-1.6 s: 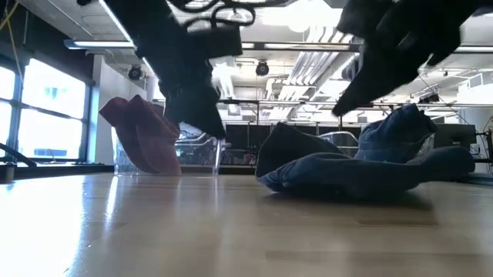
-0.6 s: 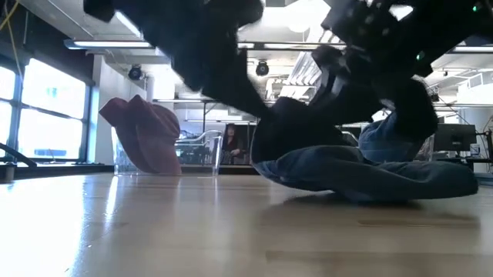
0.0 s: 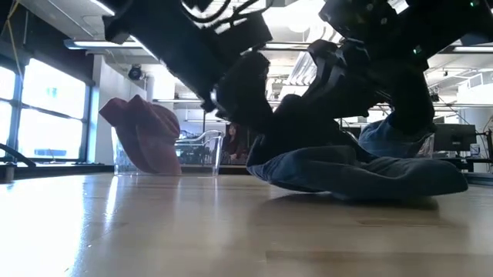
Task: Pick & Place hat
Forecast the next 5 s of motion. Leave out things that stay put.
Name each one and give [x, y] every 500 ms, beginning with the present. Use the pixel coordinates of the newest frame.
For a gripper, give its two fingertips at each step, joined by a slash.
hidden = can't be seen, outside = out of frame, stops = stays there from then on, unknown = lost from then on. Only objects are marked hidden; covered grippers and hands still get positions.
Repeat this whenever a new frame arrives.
blue baseball cap: [347, 160] [338, 162] [331, 164] [330, 165] [327, 165] [321, 163] [304, 162] [287, 161] [272, 161] [275, 163] [286, 161]
robot's left gripper: [270, 135]/[282, 140] [267, 150]/[280, 158] [261, 155]/[268, 161] [246, 175]/[249, 179] [245, 162]/[246, 163] [263, 161]/[263, 161] [225, 129]/[225, 129] [204, 130]/[204, 131] [201, 108]/[202, 116] [237, 168]/[238, 175] [234, 165]/[235, 170]
robot's right gripper: [290, 118]/[289, 116] [290, 119]/[290, 113] [332, 92]/[323, 95] [316, 197]/[314, 197] [327, 123]/[323, 124] [409, 159]/[366, 145] [367, 165]/[346, 149] [340, 186]/[319, 164] [314, 184]/[307, 175] [304, 165]/[303, 164] [326, 148]/[324, 146]

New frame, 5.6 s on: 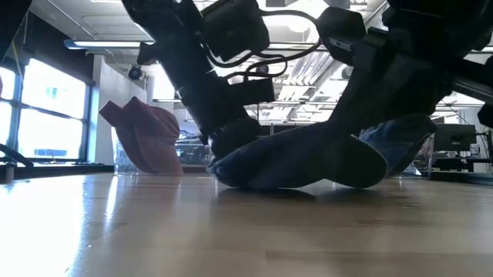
blue baseball cap: [302, 155] [303, 158] [304, 162] [312, 162] [318, 163] [325, 163] [332, 163] [337, 163] [333, 162] [330, 161] [330, 159]
robot's left gripper: [252, 177]/[256, 182] [254, 159]/[256, 164] [247, 123]/[246, 125] [244, 154]/[236, 161] [249, 183]/[234, 196] [244, 149]/[228, 164] [265, 165]/[247, 191] [258, 177]/[254, 181] [251, 171]/[251, 172] [235, 126]/[234, 127] [285, 123]/[280, 127]
robot's right gripper: [336, 129]/[335, 128] [357, 147]/[355, 146] [384, 156]/[375, 150] [317, 128]/[319, 131] [341, 166]/[342, 169] [350, 134]/[348, 141] [393, 99]/[378, 113] [392, 108]/[367, 111] [338, 170]/[314, 150] [313, 177]/[309, 171] [336, 153]/[335, 153]

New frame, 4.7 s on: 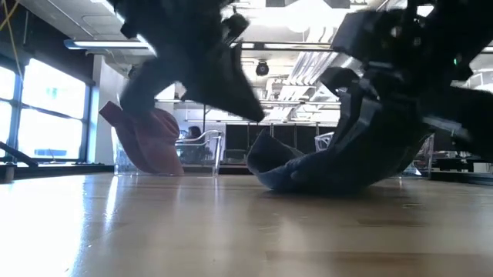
blue baseball cap: [329, 160] [331, 158] [329, 158] [330, 160] [335, 163] [331, 166] [320, 162] [313, 118] [344, 64] [357, 72] [356, 119]
robot's left gripper: [259, 121]/[259, 121] [299, 116]/[281, 130] [309, 159]/[307, 186] [332, 173]/[328, 178] [333, 164]/[326, 173] [289, 114]/[274, 126] [250, 112]/[254, 129] [193, 93]/[193, 108] [179, 133]/[176, 144] [187, 124]/[185, 134] [186, 127]/[182, 136]
robot's right gripper: [325, 166]/[324, 165] [339, 153]/[338, 153] [334, 145]/[334, 144] [347, 142]/[345, 141] [376, 116]/[350, 117] [390, 136]/[340, 129] [325, 174]/[314, 165] [322, 127]/[321, 127] [330, 16]/[330, 16] [346, 29]/[347, 29] [337, 84]/[337, 84]

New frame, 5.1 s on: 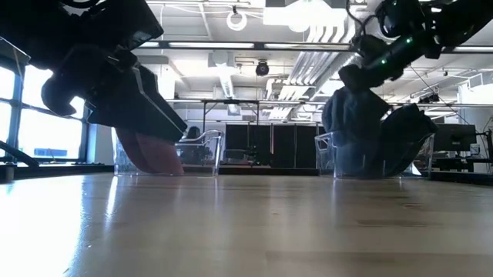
blue baseball cap: [356, 129] [367, 145] [369, 145] [372, 146] stops
robot's left gripper: [186, 128]/[181, 137] [186, 127]/[182, 136] [187, 125]/[185, 133] [189, 122]/[189, 129] [189, 124]/[187, 131] [187, 141]/[186, 144] [194, 129]/[194, 130] [175, 64]/[176, 63] [136, 68]/[136, 68] [125, 91]/[125, 91] [133, 90]/[133, 90]
robot's right gripper: [342, 89]/[342, 89] [371, 116]/[373, 115] [378, 104]/[386, 100] [326, 118]/[327, 118] [364, 132]/[364, 131] [340, 83]/[340, 83] [371, 77]/[371, 77] [388, 80]/[388, 80] [393, 65]/[393, 65] [391, 65]/[391, 65] [372, 77]/[372, 77]

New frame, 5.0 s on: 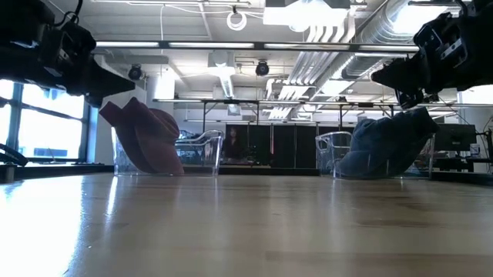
robot's left gripper: [133, 90]/[133, 90] [133, 98]/[133, 98] [132, 100]/[132, 100] [133, 100]/[133, 100] [130, 88]/[130, 88] [123, 63]/[123, 63] [122, 70]/[122, 70] stops
robot's right gripper: [372, 77]/[372, 77] [393, 52]/[393, 52] [406, 54]/[406, 54] [389, 74]/[389, 75] [392, 69]/[392, 69] [394, 55]/[393, 56] [394, 57]/[393, 58] [394, 64]/[393, 64] stops

